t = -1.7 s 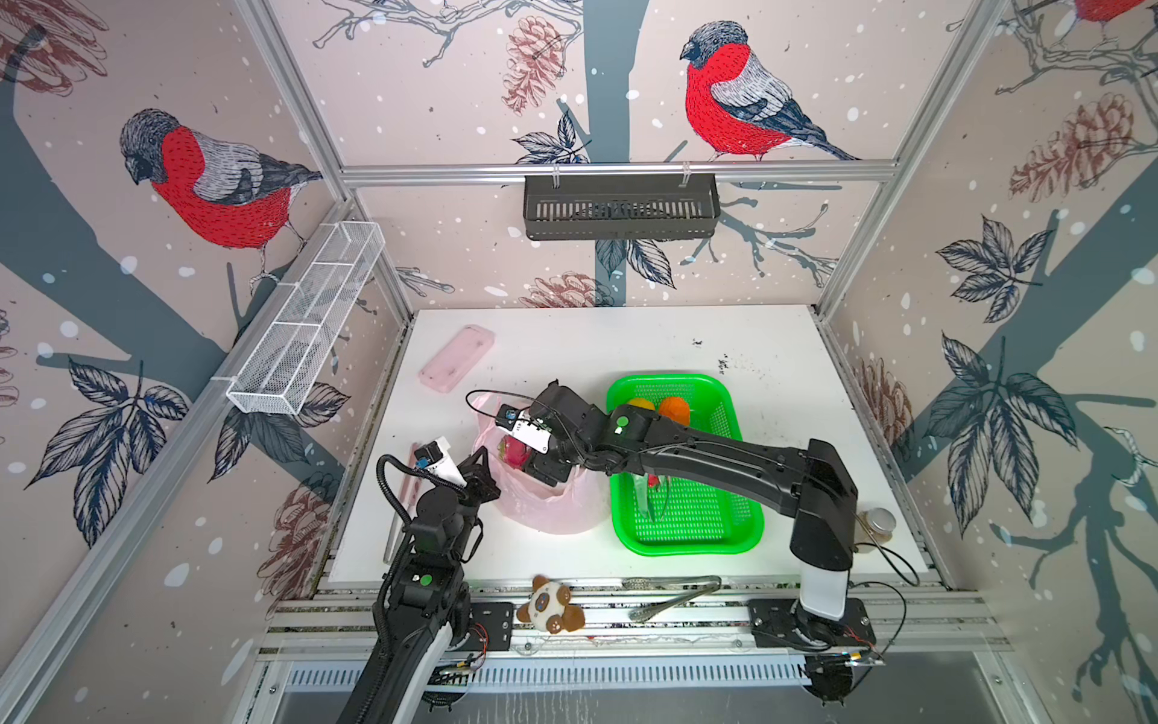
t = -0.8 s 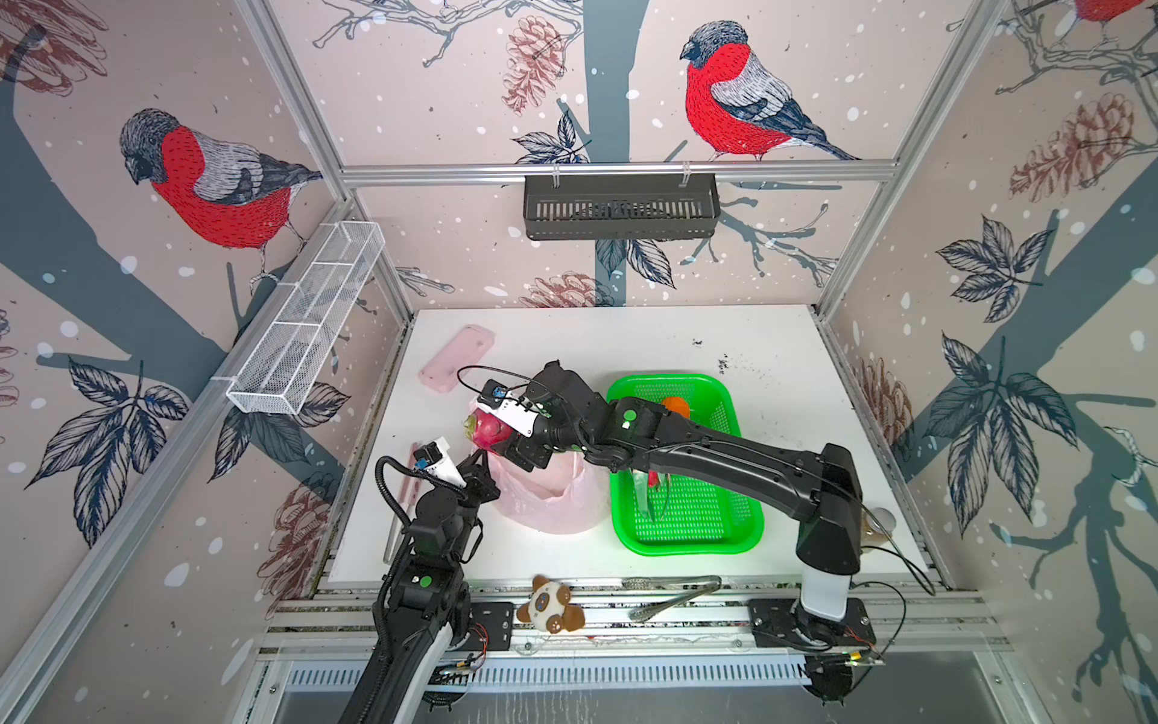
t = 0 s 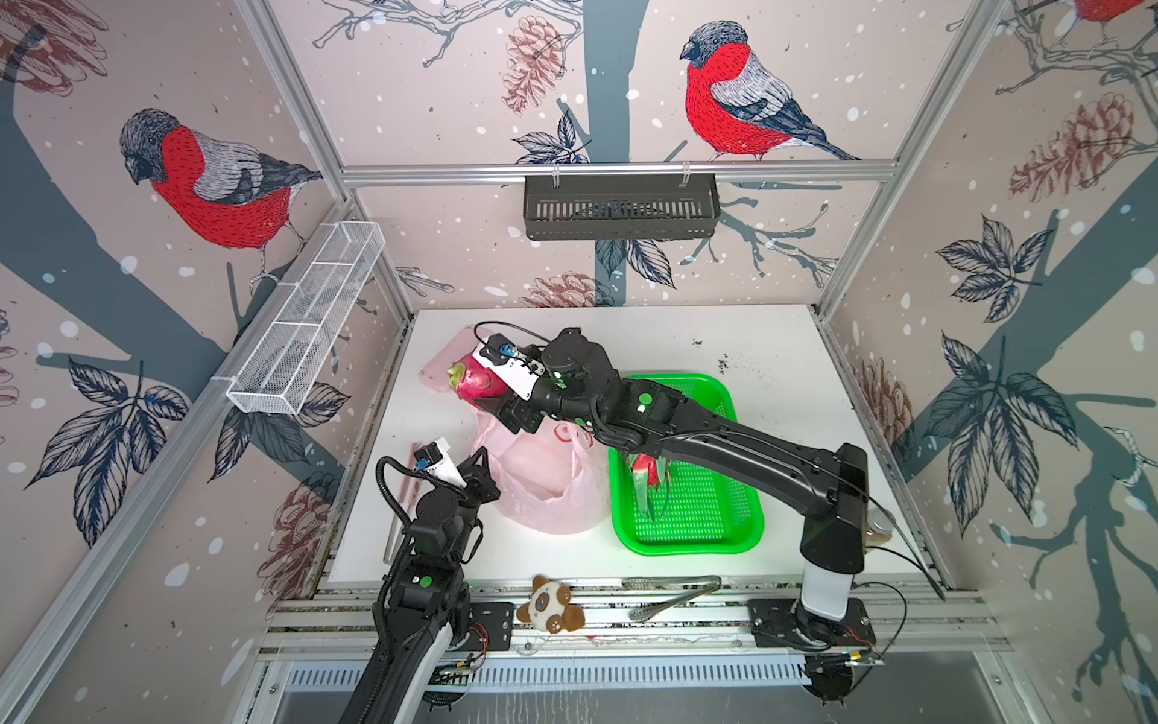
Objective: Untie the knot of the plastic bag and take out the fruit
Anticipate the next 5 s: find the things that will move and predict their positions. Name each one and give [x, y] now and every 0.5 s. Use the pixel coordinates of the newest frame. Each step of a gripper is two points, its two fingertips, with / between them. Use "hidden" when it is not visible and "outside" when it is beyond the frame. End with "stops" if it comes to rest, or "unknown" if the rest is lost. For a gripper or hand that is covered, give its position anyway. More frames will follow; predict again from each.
dark magenta dragon fruit: [476, 378] [523, 349] [572, 328] [618, 346] [655, 370] [693, 395] [697, 418] [697, 436] [696, 446] [695, 454] [694, 455]
right gripper: [478, 402]/[489, 362] [520, 371]/[539, 337] [564, 346]/[590, 320] [607, 359]/[635, 340] [643, 379]/[671, 363] [678, 398]/[707, 386] [682, 418]/[709, 402] [682, 436]/[709, 420] [680, 443]/[707, 427] stops

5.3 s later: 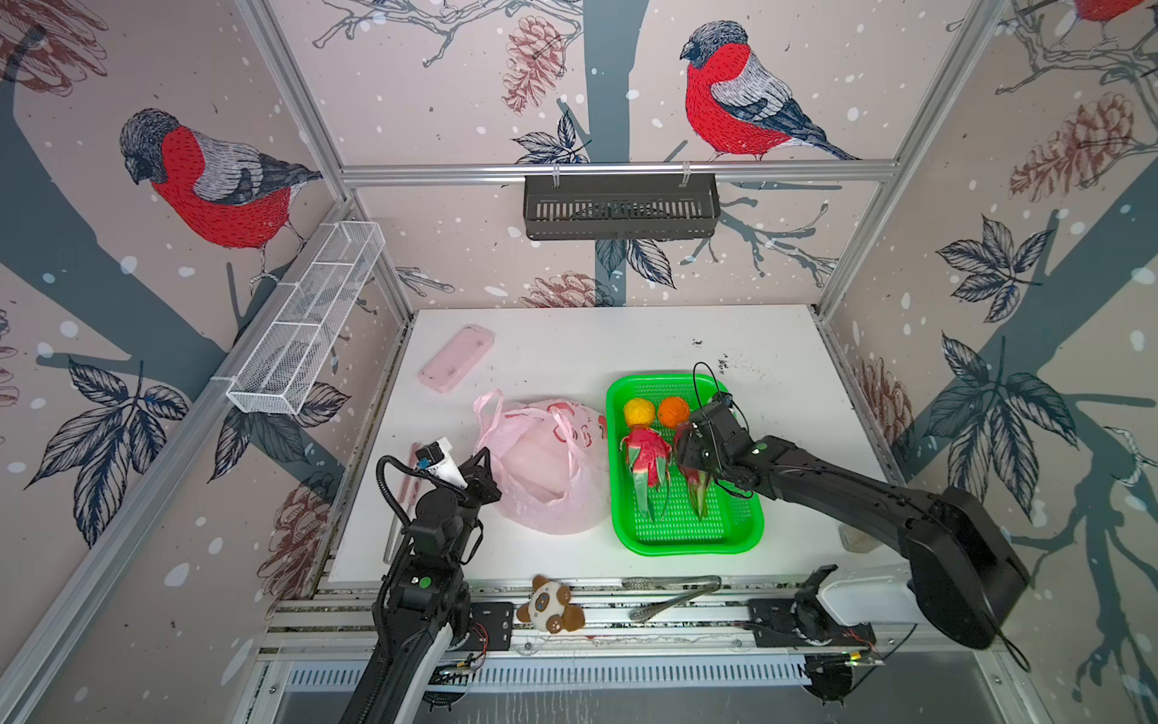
left gripper: [485, 449]/[489, 451] [485, 449]/[489, 451] [485, 449]/[489, 451] [485, 447]/[489, 449] [483, 441]/[490, 442] [465, 424]/[494, 417] [448, 392]/[490, 381] [441, 355]/[479, 347] [448, 359]/[479, 348] [453, 378]/[483, 372] [454, 391]/[483, 387]
right gripper: [675, 451]/[702, 433] [675, 451]/[702, 433] [675, 451]/[702, 433] [675, 451]/[702, 433] [676, 451]/[699, 425] [684, 439]/[699, 411] [706, 424]/[714, 398] [737, 419]/[743, 390] [741, 426]/[747, 396] [744, 432]/[750, 403] [746, 442]/[751, 413]

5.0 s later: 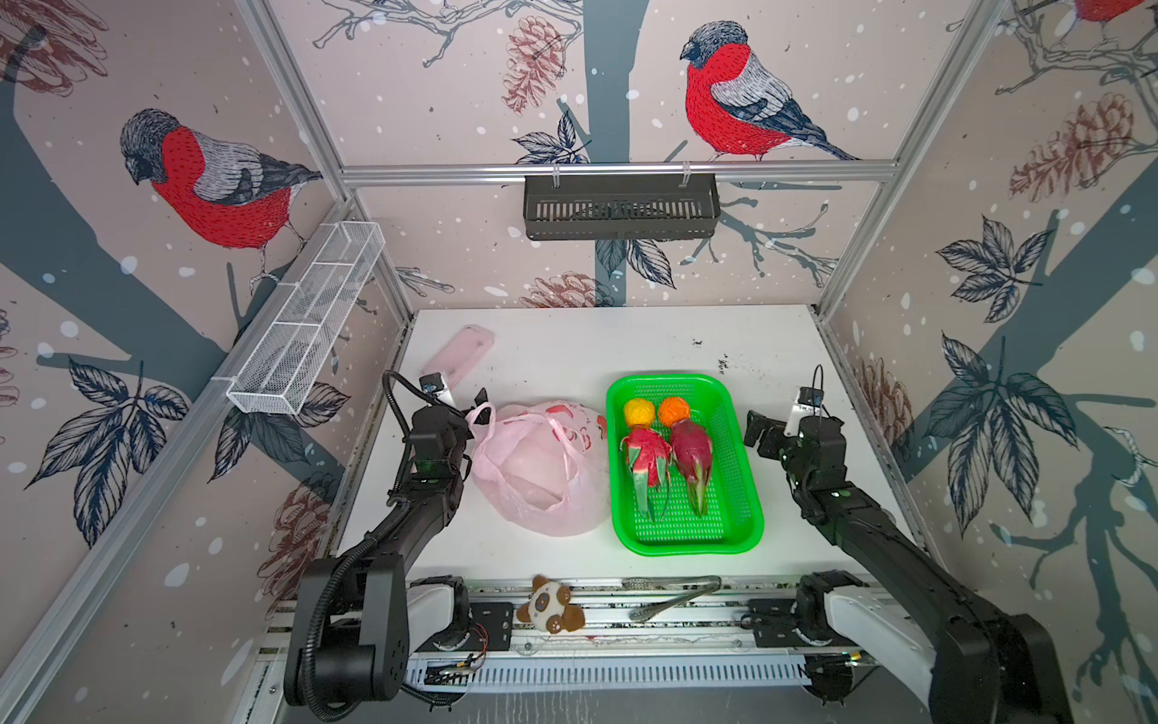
left gripper: [454, 391]/[483, 387] [447, 405]/[474, 406] [438, 409]/[463, 411] stops

